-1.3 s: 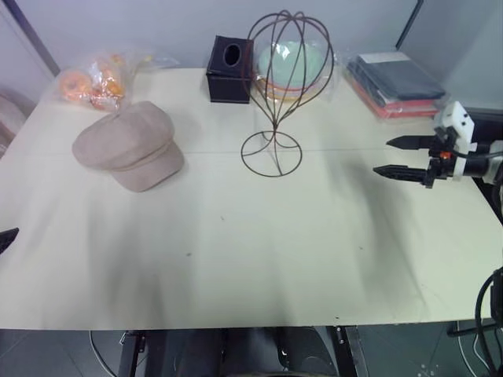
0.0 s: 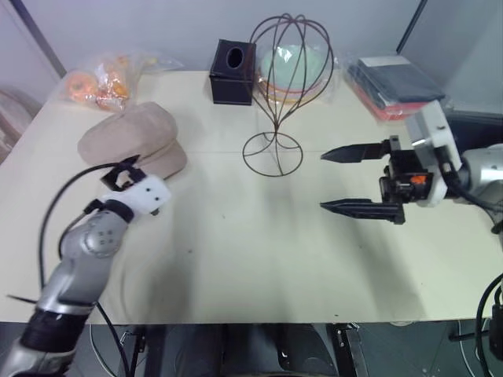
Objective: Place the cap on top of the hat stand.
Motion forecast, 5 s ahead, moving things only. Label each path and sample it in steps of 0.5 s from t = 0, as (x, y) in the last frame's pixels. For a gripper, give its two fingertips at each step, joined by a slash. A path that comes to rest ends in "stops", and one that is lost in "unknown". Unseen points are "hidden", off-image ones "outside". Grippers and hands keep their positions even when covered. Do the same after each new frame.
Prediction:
beige newsboy cap: (132, 145) (131, 144) (124, 141) (212, 42) (297, 55) (303, 75) (290, 71) (295, 70) (299, 69) (299, 68) (294, 67)
left gripper: (140, 155)/(135, 167) (151, 153)/(149, 161) (148, 149)/(147, 153) (210, 48)/(208, 52) (277, 75)/(274, 78) (282, 111)/(280, 114) (268, 105)/(266, 108) (270, 104)/(267, 107) (272, 103)/(268, 106) (271, 101)/(268, 105) (254, 104)/(254, 112)
right gripper: (319, 205)/(320, 158) (314, 198)/(318, 150) (315, 187)/(323, 140) (364, 152)/(380, 106) (384, 141)/(405, 94) (380, 136)/(405, 92) (361, 150)/(387, 108) (359, 150)/(384, 108) (358, 149)/(384, 107) (356, 151)/(381, 108) (335, 168)/(359, 125)

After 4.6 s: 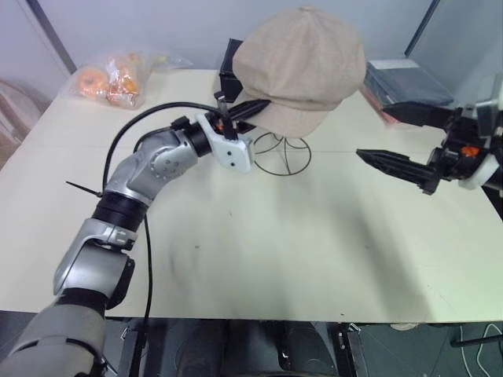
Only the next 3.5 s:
beige newsboy cap: (299, 68) (293, 67) (292, 75) (290, 76) (290, 76) (287, 64) (282, 64) (285, 73)
left gripper: (271, 101)/(268, 104) (250, 105)/(250, 114) (197, 109)/(192, 104) (186, 140)/(180, 131) (179, 139)/(174, 130) (176, 134)/(170, 125) (178, 131)/(172, 123) (180, 132)/(174, 124)
right gripper: (356, 152)/(380, 108) (330, 173)/(354, 129) (304, 170)/(326, 123) (269, 173)/(278, 139) (263, 156)/(269, 127) (278, 126)/(276, 105) (295, 124)/(288, 106) (296, 142)/(308, 107)

